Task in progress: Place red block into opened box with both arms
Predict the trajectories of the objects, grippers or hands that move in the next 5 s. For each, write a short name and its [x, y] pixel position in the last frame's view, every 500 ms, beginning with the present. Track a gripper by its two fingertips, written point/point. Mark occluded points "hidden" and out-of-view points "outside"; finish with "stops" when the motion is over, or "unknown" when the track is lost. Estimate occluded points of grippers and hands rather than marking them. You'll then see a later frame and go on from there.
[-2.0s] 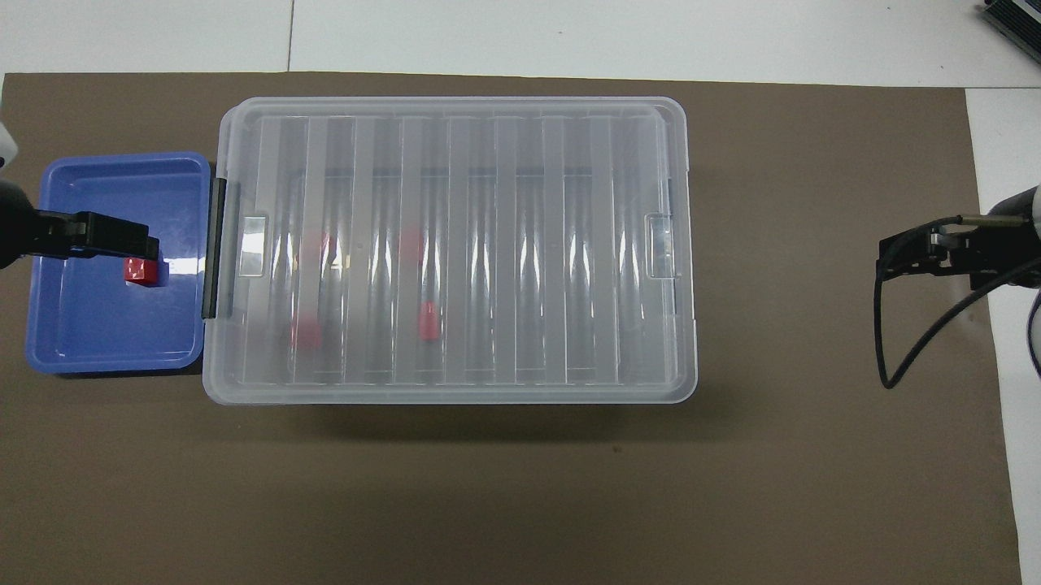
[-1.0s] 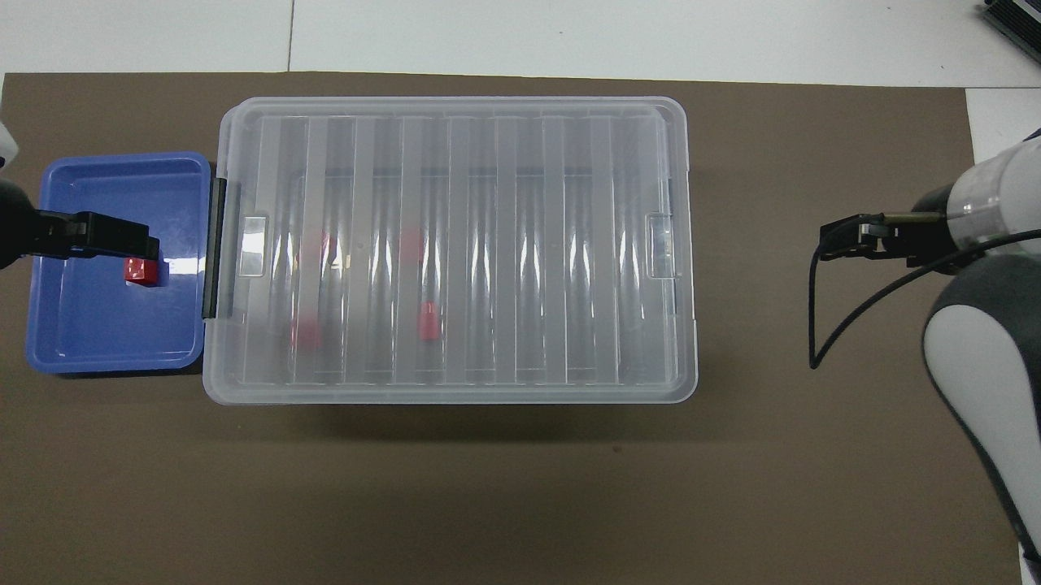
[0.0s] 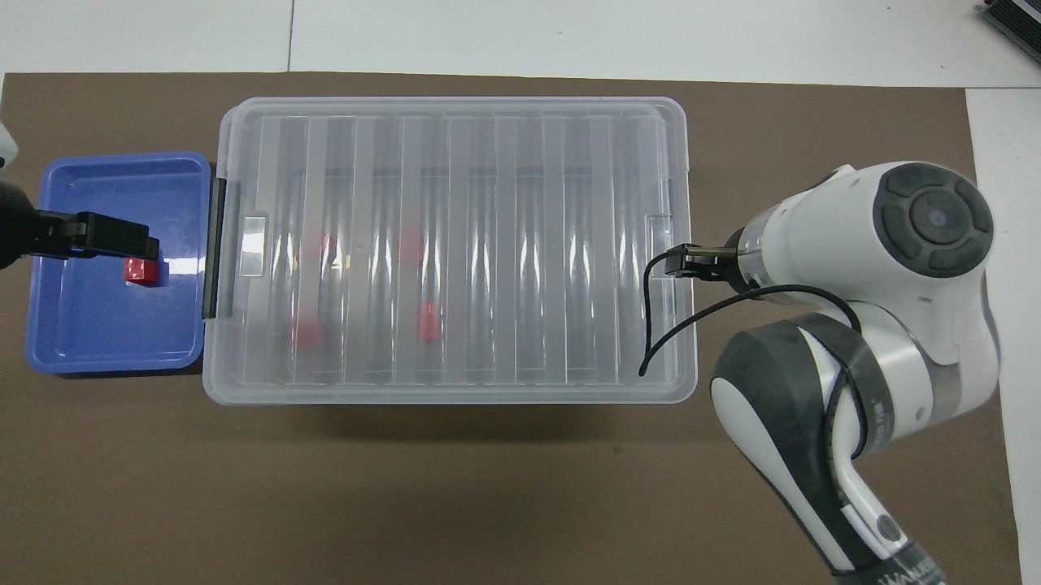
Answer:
clear ribbed plastic lid: [452, 249] [452, 249] [473, 249] [527, 249] [578, 249] [618, 249] [633, 249] stops
robot's left gripper: [149, 247]/[65, 247] [149, 247]/[65, 247] [149, 247]/[65, 247] [149, 247]/[65, 247] [149, 247]/[65, 247] [149, 247]/[65, 247] [149, 247]/[65, 247] [149, 247]/[65, 247] [101, 251]/[17, 258] [63, 238]/outside [118, 260]/[49, 263]
robot's right gripper: [747, 278]/[682, 270] [737, 297]/[676, 292] [754, 306]/[692, 301] [822, 300]/[758, 304] [877, 292]/[812, 305] [912, 292]/[848, 308] [920, 292]/[855, 308] [926, 291]/[860, 306] [902, 286]/[827, 289] [934, 261]/[846, 256] [957, 256]/[865, 248]

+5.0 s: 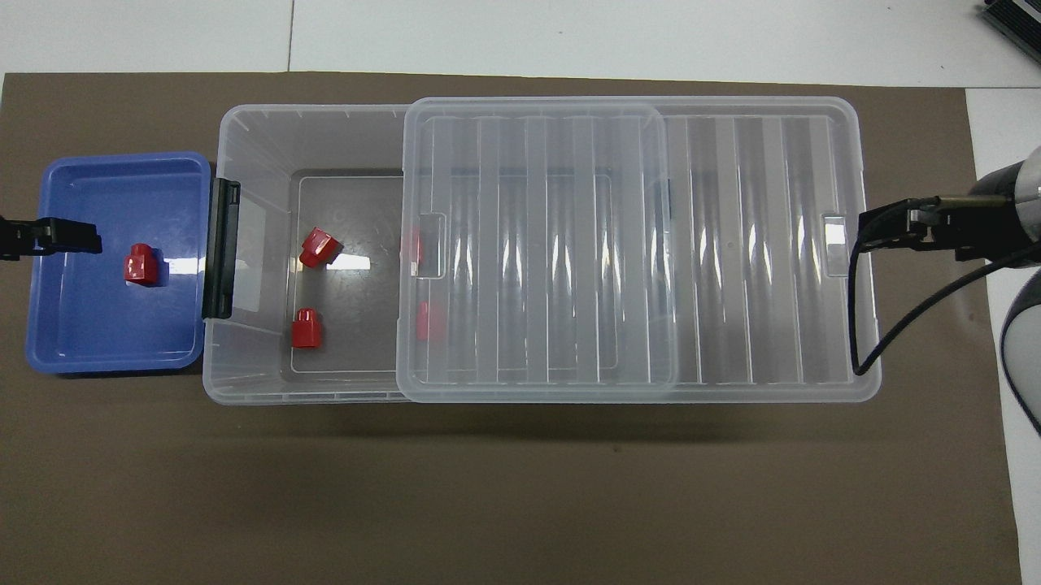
red block: [141, 265] [141, 265] [141, 265] [141, 265] [141, 265] [141, 265] [139, 262] [96, 239] [182, 222] [315, 244] [342, 287]
robot's left gripper: [116, 259]/[46, 262] [162, 270]/[101, 264] [160, 270]/[101, 267] [160, 269]/[104, 265] [161, 269]/[115, 267] [151, 269]/[130, 268] [145, 265]/[124, 264] [108, 245]/[85, 246] [217, 221]/[192, 229] [327, 230]/[304, 239] [355, 290]/[334, 296]
robot's right gripper: [957, 256]/[865, 248] [965, 261]/[873, 252] [965, 261]/[873, 252] [965, 261]/[873, 252] [965, 261]/[873, 252] [965, 261]/[873, 252] [965, 261]/[873, 252] [965, 261]/[873, 252] [965, 261]/[873, 252] [965, 261]/[873, 252] [977, 260]/[904, 249]

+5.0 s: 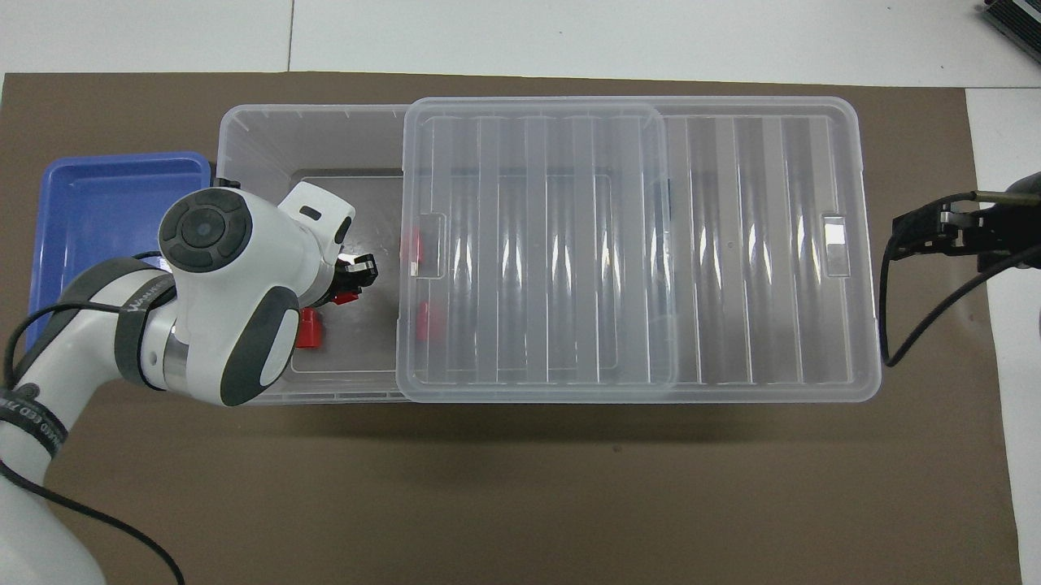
clear ribbed plastic lid: [634, 249] [634, 249] [634, 249] [634, 249] [634, 249] [634, 249] [624, 249] [595, 249] [536, 249] [483, 249] [456, 249]
red block: [342, 286] [350, 300] [369, 296] hidden [369, 296] stops
robot's left gripper: [355, 289]/[333, 295] [360, 298]/[339, 304] [380, 298]/[360, 303] [386, 297]/[347, 305] [381, 281]/[331, 292] [319, 260]/[256, 275] [184, 267]/[97, 278] [160, 277]/[72, 291] [115, 295]/[25, 316] [118, 293]/[31, 315] [124, 305]/[35, 325]
robot's right gripper: [978, 260]/[902, 249] [957, 265]/[953, 264] [969, 271]/[969, 271] [970, 271]/[970, 271] [949, 267]/[949, 267] [913, 265]/[913, 265] [883, 264]/[882, 264] [845, 272]/[844, 272] [778, 278]/[777, 278] [722, 291]/[722, 291] [694, 300]/[694, 300]

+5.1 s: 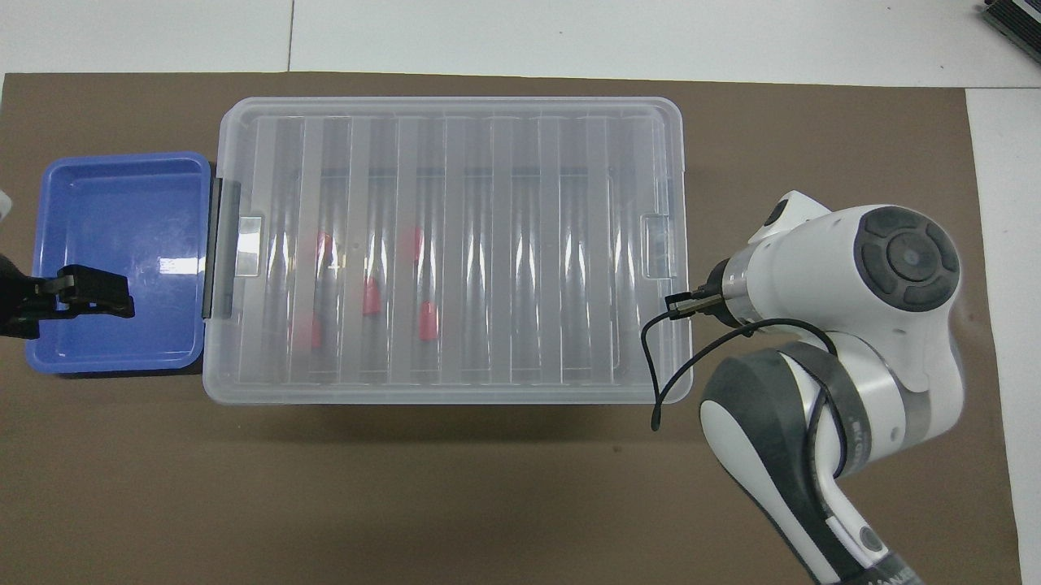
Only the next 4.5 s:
robot's right gripper: [693, 301]/[693, 301] [695, 299]/[695, 299] [757, 305]/[756, 305] [810, 302]/[809, 301] [904, 293]/[853, 285] [985, 284]/[901, 270] [996, 270]/[904, 258] [960, 279]/[869, 263] [950, 279]/[860, 263] [949, 280]/[860, 264]

